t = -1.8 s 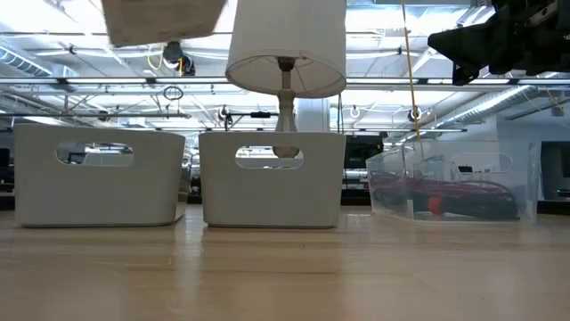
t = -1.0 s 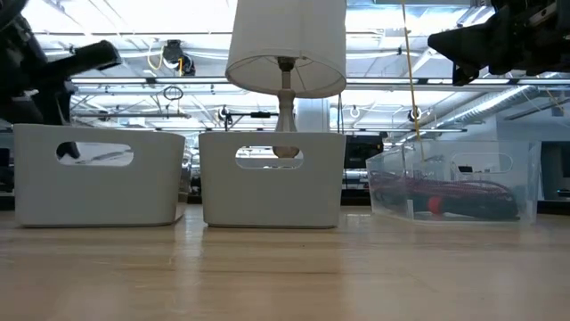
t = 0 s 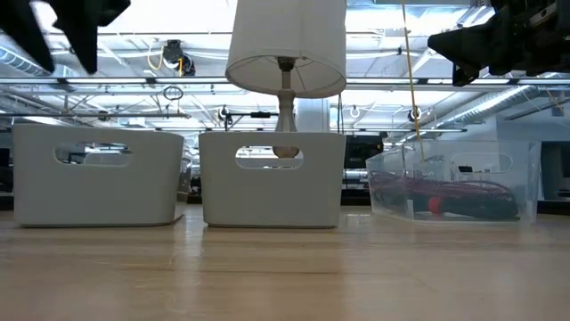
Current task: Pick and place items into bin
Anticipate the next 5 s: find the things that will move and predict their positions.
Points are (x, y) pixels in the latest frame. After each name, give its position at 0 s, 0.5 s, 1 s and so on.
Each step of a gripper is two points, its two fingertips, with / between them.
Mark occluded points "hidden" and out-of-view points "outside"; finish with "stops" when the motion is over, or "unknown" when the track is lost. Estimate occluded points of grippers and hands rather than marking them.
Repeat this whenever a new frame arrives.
white plastic bin: (99, 176) (99, 176) (99, 176) (81, 169) (83, 175) stops
robot's left gripper: (97, 74)/(56, 74) (56, 111)/(12, 102) (56, 177)/(20, 184) outside (21, 192)/outside (71, 149)/outside (118, 21)/(95, 12) outside (102, 34)/(99, 33) (101, 56)/(95, 55) (100, 56)/(95, 55)
robot's right gripper: (427, 39)/(427, 39) (427, 39)/(427, 39) (427, 38)/(427, 38) (428, 38)/(428, 38) (428, 38)/(428, 38) (428, 37)/(428, 37) (435, 33)/(435, 33) (449, 44)/(449, 44) (482, 59)/(472, 66) (476, 125)/(450, 129) (480, 160)/(464, 157)

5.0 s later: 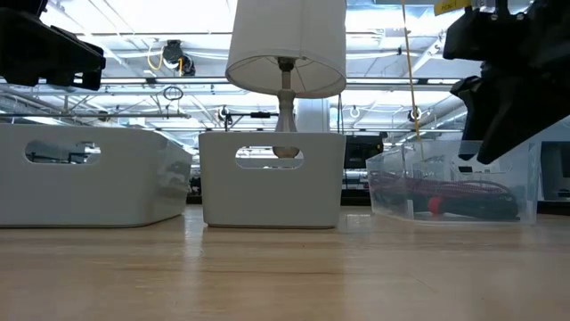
clear plastic bin with corded tool: (454, 182) (464, 182) (474, 182) (478, 182) stops
robot's left gripper: (100, 56)/(95, 55) (100, 56)/(95, 55) (100, 56)/(95, 55) (100, 61)/(95, 59) (118, 68)/(114, 67) (143, 57)/(143, 57) (131, 48)/(131, 48) (125, 62)/(125, 62) (120, 62)/(120, 62) (121, 63)/(121, 63) (128, 69)/(125, 68)
robot's right gripper: (480, 160)/(464, 157) (486, 164)/(486, 164) (510, 164)/(510, 164) (517, 159)/(506, 161) (498, 92)/(473, 105) (446, 74)/(445, 74) (463, 68)/(463, 68) (468, 63)/(468, 63) (459, 79)/(459, 79) (452, 84)/(452, 84) (451, 81)/(451, 81)

